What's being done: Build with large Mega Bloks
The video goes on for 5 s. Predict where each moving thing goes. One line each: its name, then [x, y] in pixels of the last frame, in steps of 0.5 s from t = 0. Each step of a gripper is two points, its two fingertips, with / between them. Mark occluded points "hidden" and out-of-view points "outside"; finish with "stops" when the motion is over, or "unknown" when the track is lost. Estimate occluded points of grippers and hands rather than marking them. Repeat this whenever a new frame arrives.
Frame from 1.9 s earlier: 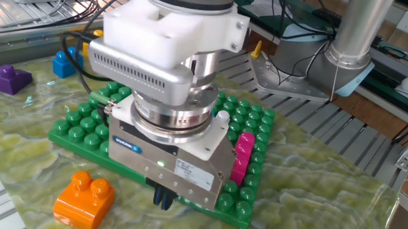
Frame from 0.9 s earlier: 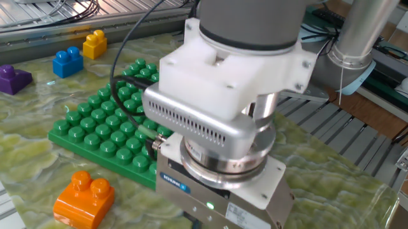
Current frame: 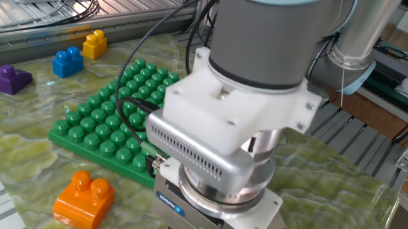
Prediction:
yellow rounded block: hidden hidden hidden hidden hidden [201, 222] [193, 189] [185, 156] [182, 144] [183, 147] [183, 150]
gripper: outside outside outside outside outside outside [195, 190]/[190, 188] [183, 153]/[178, 153] [182, 138]/[177, 138] [189, 140]/[184, 140] [185, 143]/[181, 142]

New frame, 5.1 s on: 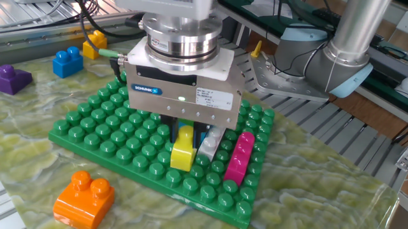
yellow rounded block: [184, 150] [184, 151] [187, 150] [184, 152] [177, 147] [161, 124] [144, 109] [141, 106] [141, 105] [141, 107] [146, 107]
gripper: [185, 145]/[181, 144] [184, 145]/[180, 144] [190, 144]/[186, 143] [187, 146]/[183, 144] [179, 143]/[175, 141] [160, 115]/[156, 113] [142, 106]/[139, 105] [133, 102]/[130, 101] [139, 103]/[136, 102] [138, 106]/[135, 105] [139, 107]/[135, 105]

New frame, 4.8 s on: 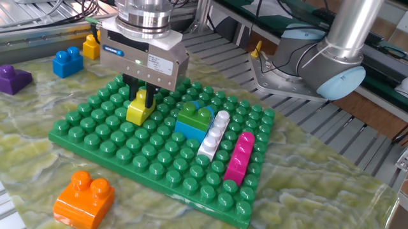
yellow rounded block: [141, 108] [154, 105] [167, 102] [180, 99] [176, 100] [176, 102] [186, 99] [180, 99] [178, 99] [182, 98] [188, 98]
gripper: [138, 106]/[135, 105] [139, 106]/[136, 105] [148, 99]/[145, 98] [177, 95]/[173, 95] [184, 92]/[181, 93] [177, 98]/[174, 99] [189, 95]/[187, 97] [187, 96]/[184, 98] [179, 92]/[177, 94] [180, 94]/[178, 95] [183, 86]/[181, 88]

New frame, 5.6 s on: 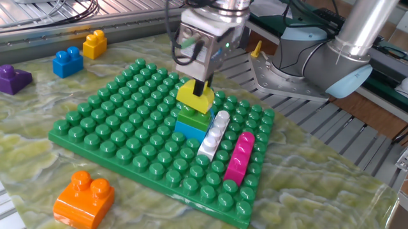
yellow rounded block: [195, 97] [194, 97] [195, 99] [196, 100] [199, 101] [200, 102] [200, 102] [198, 104] stops
gripper: [201, 92]/[199, 94] [199, 93]/[198, 95] [201, 95]/[199, 97] [205, 97]/[204, 99] [206, 98]/[204, 100] [206, 98]/[205, 100] [205, 98]/[204, 100] [202, 102]/[201, 104] stops

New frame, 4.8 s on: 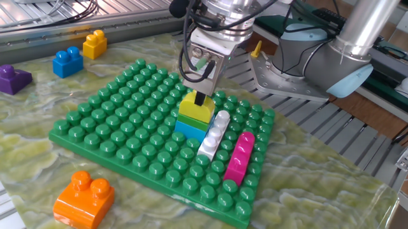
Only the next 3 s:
gripper: [200, 102]/[199, 104] [200, 104]/[199, 106] [200, 106]/[198, 108] [202, 108]/[200, 109] [206, 95]/[185, 117] [205, 88]/[181, 100] [188, 89]/[150, 82]

